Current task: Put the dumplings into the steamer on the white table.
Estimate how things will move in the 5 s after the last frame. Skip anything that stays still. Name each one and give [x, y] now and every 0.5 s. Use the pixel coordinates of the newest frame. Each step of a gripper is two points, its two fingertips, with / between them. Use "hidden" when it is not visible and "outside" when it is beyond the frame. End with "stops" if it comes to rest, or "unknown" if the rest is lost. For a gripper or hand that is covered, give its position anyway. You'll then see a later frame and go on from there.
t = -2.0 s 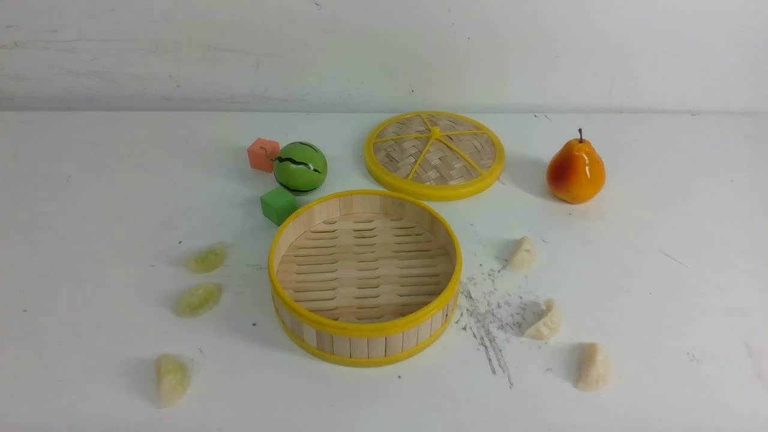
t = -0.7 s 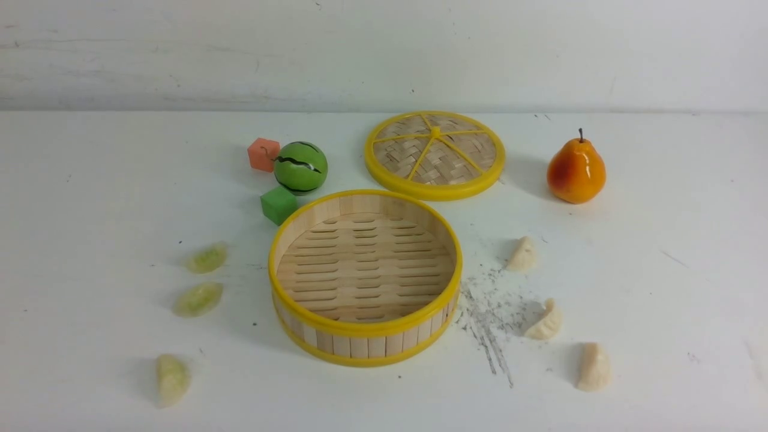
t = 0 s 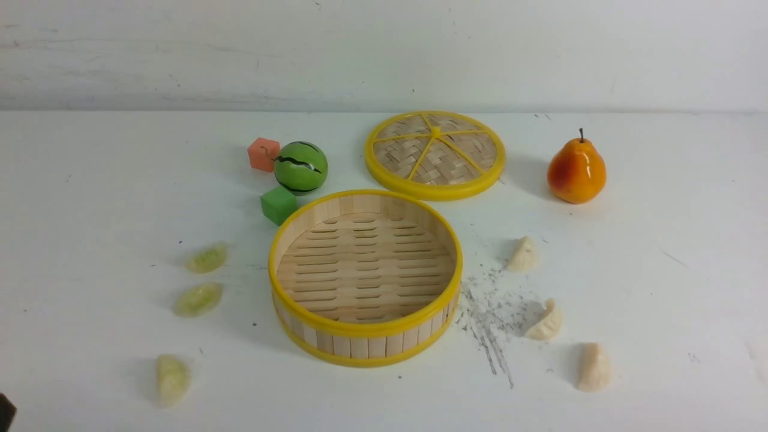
green dumpling: [172, 379] [172, 379] [172, 379] [172, 379] [172, 379] [171, 380] [178, 361] [236, 274] [322, 250] [344, 250] [344, 250]
robot's left gripper: outside/[1, 414] outside outside [78, 341]/[78, 341] [210, 385]/[210, 385] [139, 361]/[171, 353] [159, 385]/[187, 379] [262, 239]/[288, 236] [338, 240]/[359, 241] [329, 247]/[366, 249] [242, 108]/[283, 119]

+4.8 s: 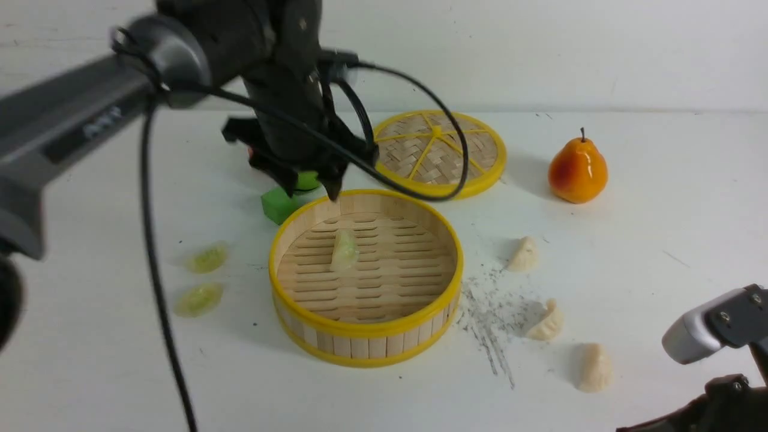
green dumpling: [199, 299] [199, 299] [198, 300] [197, 285] [305, 238] [376, 226] [377, 243] [380, 244] stops
robot's left gripper: [300, 185]/[340, 193] [170, 224]/[207, 229] [188, 286]/[216, 298] [194, 301]/[221, 307] [294, 181]/[316, 178] [396, 242]/[417, 239] [375, 238]/[397, 233] [351, 190]/[385, 189] [164, 205]/[199, 207] [190, 235]/[221, 239] [201, 259]/[217, 260]

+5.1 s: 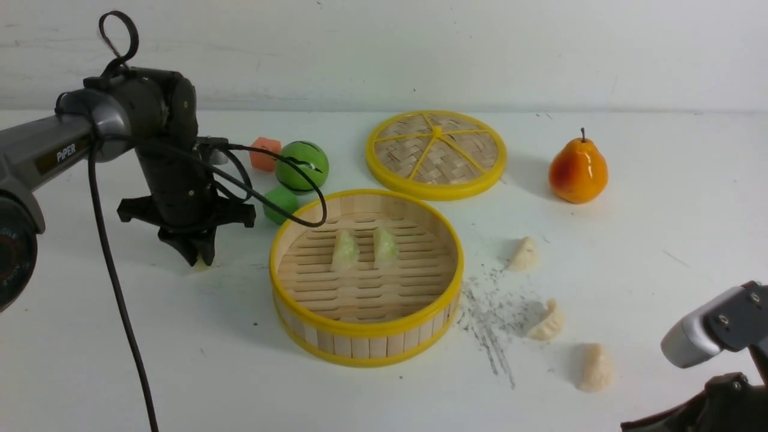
green dumpling: [202, 254] [221, 223] hidden [323, 237] [310, 243] [307, 250] stops
white dumpling: [522, 254] [522, 254] [522, 254] [522, 254] [522, 254] [522, 254] [522, 254] [522, 255] [526, 255] [532, 249] [504, 249]
robot's left gripper: [206, 260]/[215, 261] [224, 228]/[233, 227] [310, 192]/[319, 189] [325, 236]/[334, 234] [307, 241]/[326, 237] [295, 192]/[317, 189] [122, 73]/[122, 73] outside [12, 430]/[12, 430] [1, 425]/[1, 425] [0, 425]/[0, 425]
robot's right gripper: outside outside outside outside outside outside [616, 364]/[654, 356] [551, 261]/[588, 260] [516, 252]/[550, 255] [528, 254]/[543, 255] [543, 237]/[549, 237]

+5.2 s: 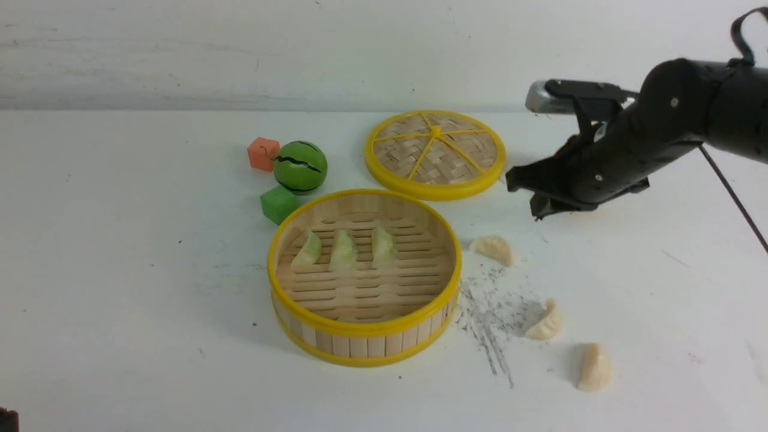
white dumpling: [492, 250] [493, 248] [494, 249] [497, 250] [500, 251] [463, 219] [430, 191] [323, 292] [327, 296] [333, 302] [332, 304]
robot's right gripper: [536, 209]/[536, 209] [520, 231]/[526, 229] [490, 244]/[514, 225] [493, 260]/[500, 254] [507, 260]/[513, 257] [522, 220]/[529, 218] [379, 259]/[387, 255] [346, 301]/[353, 296] [338, 313]/[348, 307] [336, 292]/[366, 269] [351, 281]/[366, 265]

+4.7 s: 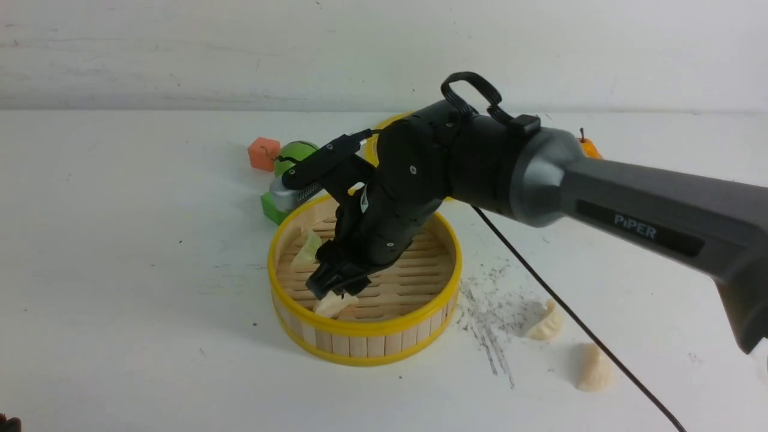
white dumpling: [545, 322] [545, 322] [545, 322] [545, 322] [545, 322] [545, 323] [544, 316] [479, 269] [376, 273] [366, 296] [356, 298]
robot's right gripper: [330, 285]/[357, 262] [363, 294]/[371, 283] [335, 294]/[344, 284] [354, 269]/[364, 258] [590, 256]/[611, 254] [531, 297]/[567, 295] [528, 322]/[545, 321] [489, 202]/[507, 198] [340, 280]/[355, 270] [342, 298]/[365, 282] [374, 180]/[411, 155]

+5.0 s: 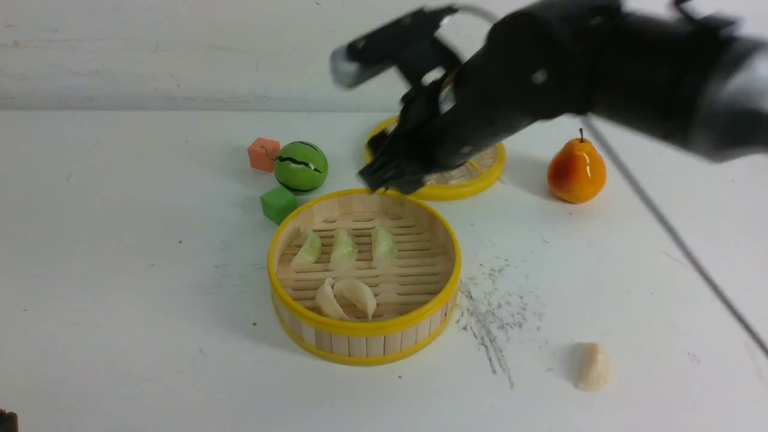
white dumpling: [594, 367] [594, 367] [594, 367] [593, 369] [591, 370] [535, 314] [432, 253] [403, 290] [396, 291] stops
robot's right gripper: [374, 180]/[411, 155] [637, 343]/[675, 344] [599, 351]/[634, 357] [584, 345]/[619, 352] [568, 368]/[598, 370] [564, 311]/[586, 307] [386, 235]/[405, 228] [383, 287]/[404, 278] [435, 173]/[447, 166] [705, 211]/[705, 211] [675, 426]/[675, 425]

